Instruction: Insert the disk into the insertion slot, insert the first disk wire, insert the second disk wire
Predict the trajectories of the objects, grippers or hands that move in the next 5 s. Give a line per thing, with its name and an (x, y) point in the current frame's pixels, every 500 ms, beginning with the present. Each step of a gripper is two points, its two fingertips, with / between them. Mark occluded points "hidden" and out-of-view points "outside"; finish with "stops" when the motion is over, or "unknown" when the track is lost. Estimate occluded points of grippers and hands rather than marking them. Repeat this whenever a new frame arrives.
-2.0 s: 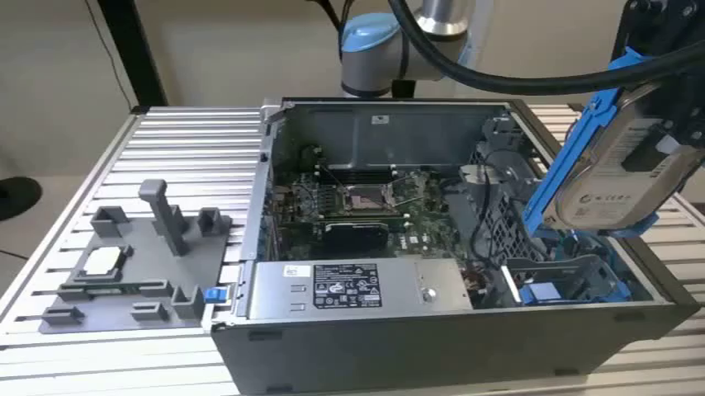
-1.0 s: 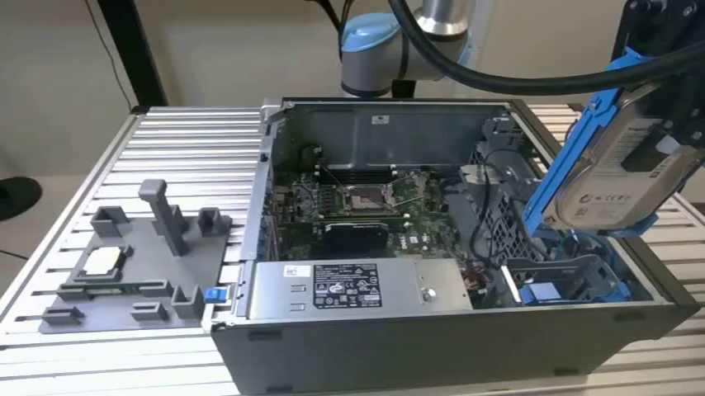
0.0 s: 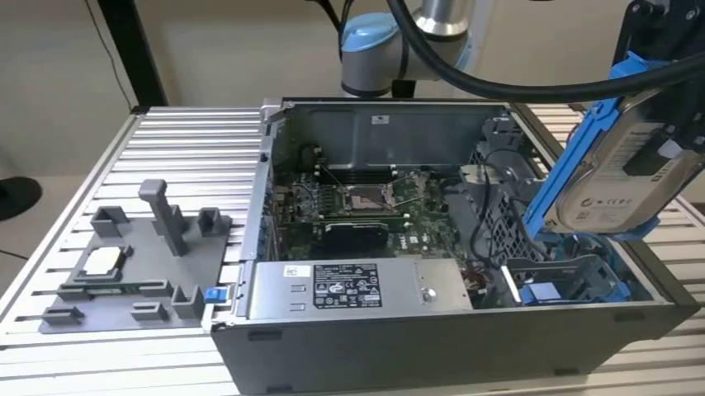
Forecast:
hard disk in blue caddy: (632, 156) (630, 161) (628, 165) (626, 169) (625, 174) (625, 176) (624, 177) (623, 179) (623, 180) (621, 182) (618, 185)
gripper: (624, 163)/(624, 163) (623, 168)/(623, 168) (619, 174)/(619, 174) (618, 179)/(618, 179) (617, 181)/(617, 181) (616, 182)/(616, 182) (615, 184)/(615, 184) (614, 185)/(614, 185) (613, 186)/(613, 186) stops

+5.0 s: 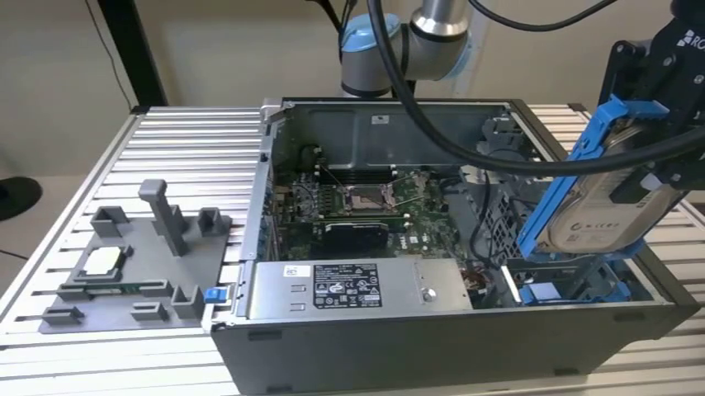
hard disk in blue caddy: (618, 185) (617, 186) (616, 188) (614, 191) (611, 195) (609, 197) (607, 199) (607, 200) (606, 201) (605, 205) (604, 208)
gripper: (610, 190)/(610, 190) (609, 191)/(609, 191) (607, 194)/(607, 194) (604, 198)/(604, 198) (602, 201)/(602, 201) (600, 204)/(600, 204) (599, 205)/(599, 205) (599, 206)/(599, 206) (598, 207)/(598, 207) stops

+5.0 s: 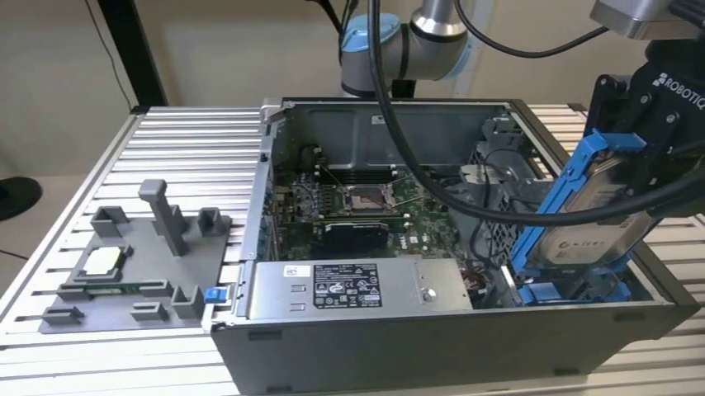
hard disk in blue caddy: (604, 208) (604, 209) (604, 210) (606, 211) (604, 215) (601, 218) (599, 222) (596, 225) (593, 228) (590, 232) (586, 238)
gripper: (595, 212)/(595, 212) (595, 211)/(595, 211) (599, 211)/(599, 211) (596, 212)/(596, 212) (592, 216)/(592, 216) (592, 219)/(592, 219) (589, 222)/(589, 222) (587, 225)/(587, 225) (584, 229)/(584, 229) (580, 235)/(580, 235) (576, 241)/(576, 241)

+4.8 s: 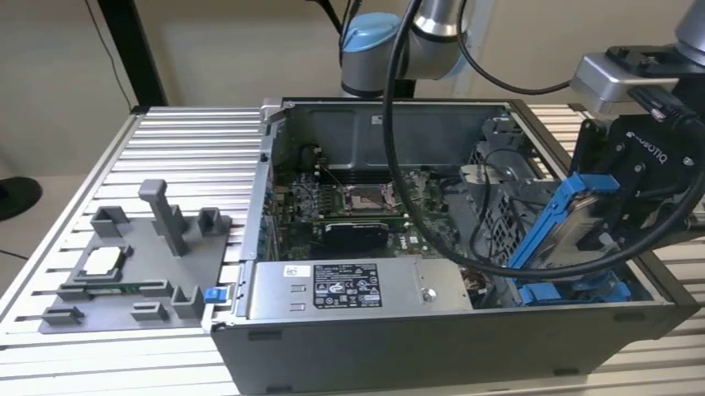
hard disk in blue caddy: (587, 235) (584, 241) (581, 245) (578, 247) stops
gripper: (577, 238)/(577, 238) (573, 244)/(573, 244) (570, 248)/(570, 248) (568, 251)/(568, 251) (567, 252)/(567, 252) (567, 252)/(567, 252) (567, 252)/(567, 252) (567, 252)/(567, 252) (554, 213)/(596, 281) stops

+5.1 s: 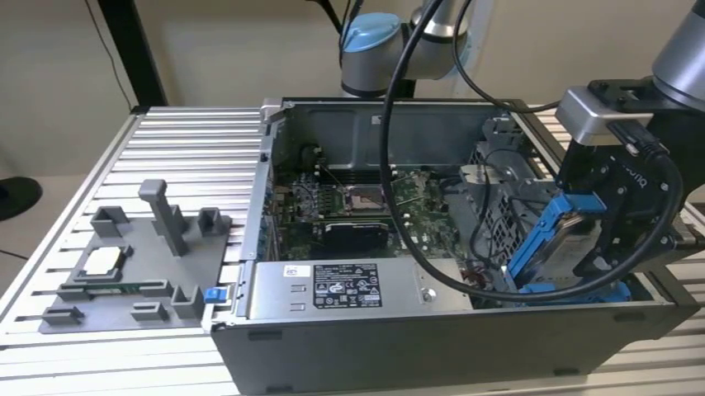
hard disk in blue caddy: (578, 250) (578, 250) (578, 249) (576, 249) (573, 249) (571, 251) (569, 256) (567, 261) (566, 265) (564, 271) (556, 283)
gripper: (554, 213)/(597, 281) (568, 251)/(568, 251) (572, 245)/(572, 245) (573, 244)/(573, 244) (569, 243)/(569, 243) (563, 248)/(563, 248) (559, 253)/(559, 253) (556, 259)/(556, 259) (557, 264)/(557, 264) (545, 232)/(579, 294) (551, 217)/(591, 285)

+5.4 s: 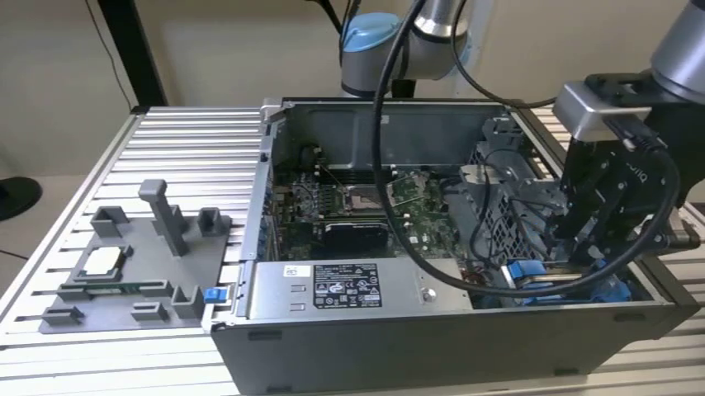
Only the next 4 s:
gripper: (558, 205)/(601, 274) (567, 191)/(615, 260) (569, 188)/(617, 257) (567, 186)/(615, 254) (561, 179)/(607, 244) (556, 174)/(600, 234) (554, 177)/(598, 236) stops

